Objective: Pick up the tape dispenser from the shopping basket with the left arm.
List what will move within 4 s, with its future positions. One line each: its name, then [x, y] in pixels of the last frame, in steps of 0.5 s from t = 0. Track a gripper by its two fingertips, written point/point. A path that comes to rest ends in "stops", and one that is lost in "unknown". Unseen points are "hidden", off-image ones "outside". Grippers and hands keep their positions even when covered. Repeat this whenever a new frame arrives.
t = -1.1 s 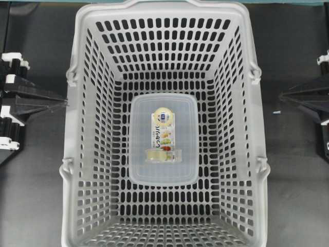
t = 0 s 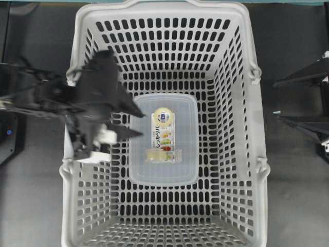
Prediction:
clear tape dispenser with yellowish tape: [163, 155] [163, 155] [168, 155] [168, 148] [168, 144] stops
left gripper: [143, 115]/[143, 134] [157, 142]/[158, 166] [162, 148]/[160, 162] [163, 141]/[161, 155] [163, 137]/[161, 151] stops
right gripper: [273, 85]/[278, 118] [276, 84]/[280, 118] [275, 85]/[280, 119] [279, 85]/[283, 118] stops

